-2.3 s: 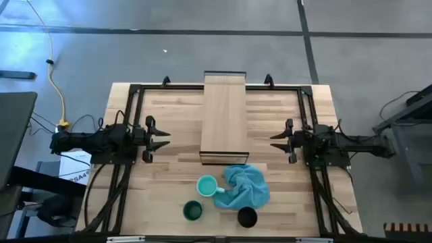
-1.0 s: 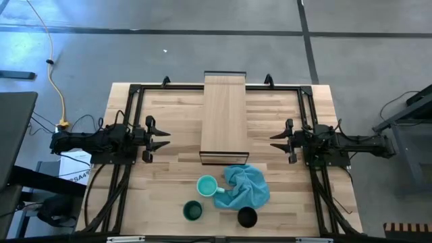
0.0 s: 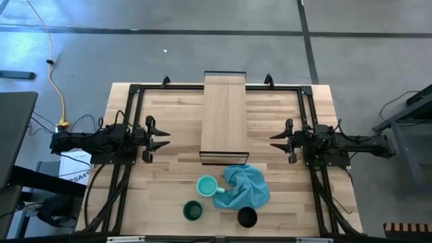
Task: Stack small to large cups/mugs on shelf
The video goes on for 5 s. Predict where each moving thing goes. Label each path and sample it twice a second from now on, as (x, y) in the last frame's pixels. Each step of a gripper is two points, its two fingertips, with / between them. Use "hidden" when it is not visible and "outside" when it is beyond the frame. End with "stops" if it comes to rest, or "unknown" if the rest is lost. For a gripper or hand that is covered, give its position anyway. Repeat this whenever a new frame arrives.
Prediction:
robot's right gripper: (270, 144)/(269, 139) (270, 144)/(269, 139) (270, 144)/(269, 139) (270, 143)/(269, 140) (270, 142)/(269, 140) (270, 140)/(269, 137) (270, 140)/(269, 138) (276, 136)/(274, 134) (277, 139)/(274, 136) (256, 145)/(255, 140) (235, 156)/(235, 151)

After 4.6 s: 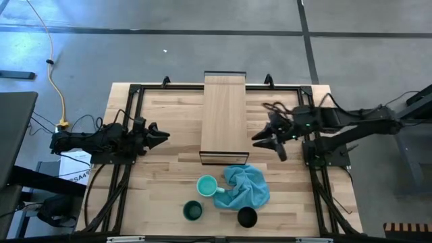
robot's right gripper: (252, 145)/(251, 140) (232, 157)/(232, 152) (226, 162)/(227, 157) (229, 174)/(232, 169) (216, 179)/(221, 177) (215, 183)/(220, 181) (216, 183)/(221, 181) (214, 183)/(218, 181) (215, 183)/(219, 181) (212, 185)/(217, 184) (215, 186)/(220, 185)

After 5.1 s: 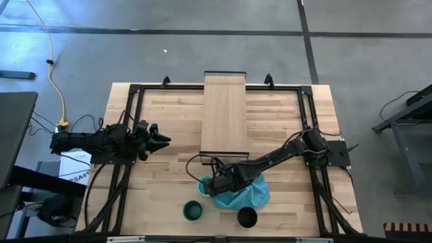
turquoise mug: (209, 186) (208, 188) (208, 188) (210, 184) (215, 174) (219, 161) (224, 131) (230, 103) (234, 86) (235, 75) (232, 78)
robot's right gripper: (215, 186)/(220, 185) (216, 185)/(216, 185) (215, 185)/(215, 185) (219, 181)/(219, 181) (228, 170)/(228, 170) (230, 154)/(230, 154) (233, 124)/(233, 124) (238, 98)/(238, 98) (241, 80)/(241, 80) (243, 71)/(243, 71) (239, 73)/(239, 73)

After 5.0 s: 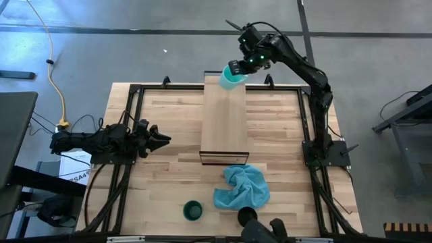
turquoise mug: (232, 78) (229, 81) (228, 83) stops
robot's right gripper: (239, 73)/(239, 73) (235, 77)/(235, 77) (235, 78)/(235, 78) (235, 78)/(235, 78) (235, 78)/(235, 78) stops

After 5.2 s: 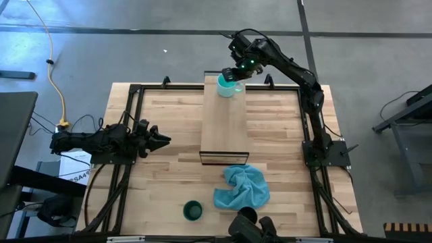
robot's right gripper: (233, 81)/(236, 80) (233, 81)/(235, 80) (234, 80)/(235, 80) (232, 80)/(235, 79) (231, 79)/(235, 77) (234, 73)/(238, 71) (236, 71)/(240, 69) (234, 77)/(238, 74) (233, 78)/(237, 75) (233, 82)/(236, 80) (241, 84)/(244, 80)

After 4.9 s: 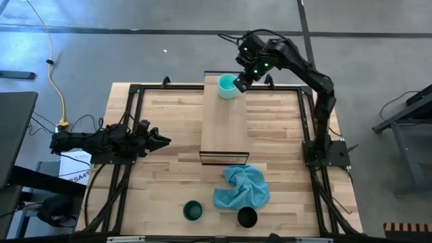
robot's left gripper: (171, 141)/(169, 143) (171, 141)/(169, 143) (171, 142)/(169, 143) (171, 142)/(169, 143) (171, 142)/(169, 144) (168, 143)/(164, 145) (168, 142)/(165, 143) (168, 153)/(165, 155) (172, 163)/(168, 165) (183, 182)/(181, 187) (190, 195)/(190, 202)
robot's right gripper: (239, 84)/(243, 81) (250, 84)/(253, 79) (263, 89)/(264, 83) (271, 101)/(270, 94) (252, 117)/(250, 109) (275, 129)/(273, 121) (265, 130)/(264, 124) (270, 126)/(269, 119) (269, 127)/(268, 121) (268, 127)/(267, 122) (270, 131)/(268, 125)

